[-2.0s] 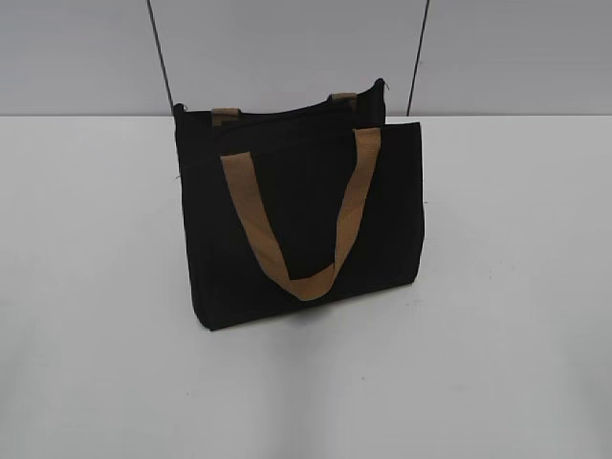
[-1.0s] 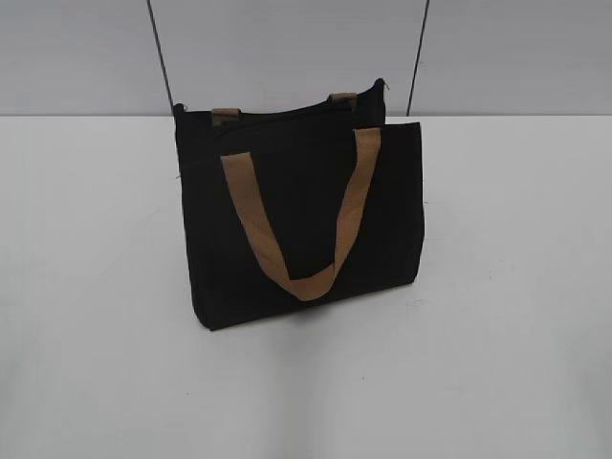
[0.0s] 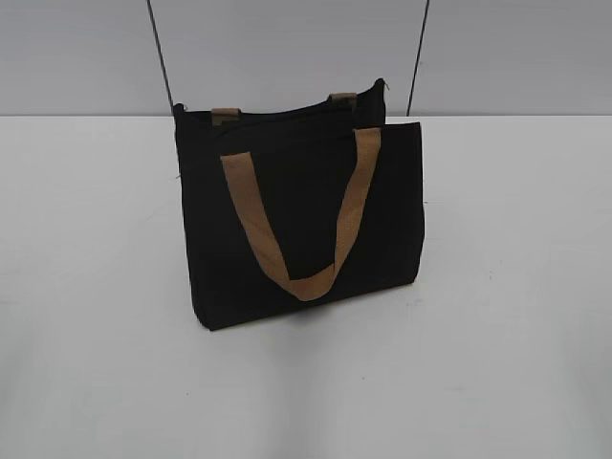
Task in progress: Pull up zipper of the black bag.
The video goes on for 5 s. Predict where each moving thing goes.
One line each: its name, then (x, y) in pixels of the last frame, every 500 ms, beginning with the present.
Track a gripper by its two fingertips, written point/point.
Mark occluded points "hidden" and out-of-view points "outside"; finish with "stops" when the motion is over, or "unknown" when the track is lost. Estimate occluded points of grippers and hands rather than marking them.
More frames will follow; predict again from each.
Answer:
robot's left gripper: outside outside outside (83, 194)/(101, 219) (158, 234)/(170, 265) (197, 208)/(208, 242) (204, 222)/(213, 248) (206, 235)/(208, 239) (175, 162)/(178, 167) (152, 128)/(155, 133) (130, 78)/(134, 84)
robot's right gripper: outside outside outside outside outside outside outside outside outside outside (241, 31)/(277, 16)

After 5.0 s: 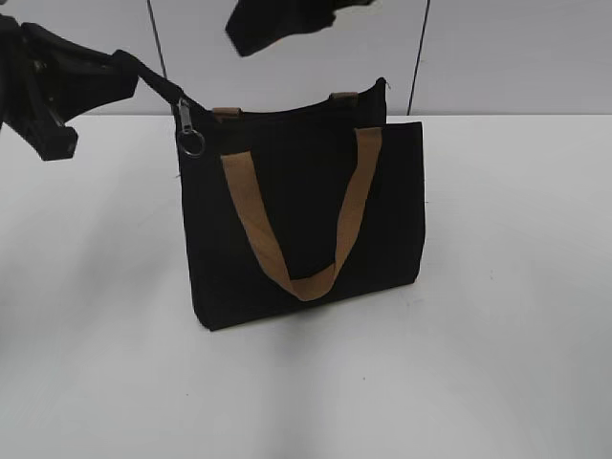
robot's left gripper: (128, 76)/(133, 82) (120, 59)/(125, 65) (121, 60)/(125, 65) (121, 61)/(126, 66) (124, 61)/(128, 67) (105, 81)/(110, 86) (103, 122)/(108, 127) (102, 125)/(106, 131) (98, 140)/(102, 145) (78, 153)/(82, 157) (75, 155)/(79, 160)
robot's right gripper: (229, 40)/(265, 24) (179, 125)/(196, 97) (182, 141)/(197, 118) (198, 132)/(210, 117) (201, 125)/(206, 118) (208, 134)/(208, 134) (235, 108)/(235, 108) (260, 106)/(260, 106) (267, 106)/(267, 106) (278, 107)/(278, 107) (332, 101)/(332, 101)

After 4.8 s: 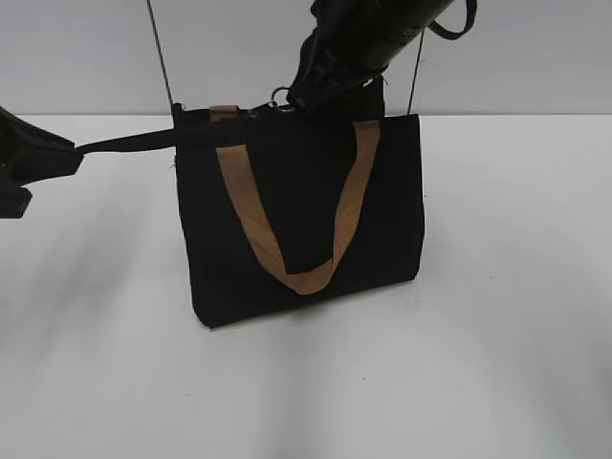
robot's left gripper: (74, 154)/(78, 159) (75, 155)/(79, 160) (78, 157)/(81, 161) (61, 138)/(85, 163) (31, 133)/(73, 146) (5, 218)/(44, 231) outside outside outside outside outside
robot's right gripper: (302, 102)/(302, 102) (370, 101)/(370, 101) (407, 102)/(407, 102) (419, 103)/(437, 90) (435, 92)/(461, 79) (546, 67)/(579, 54) outside outside outside outside outside

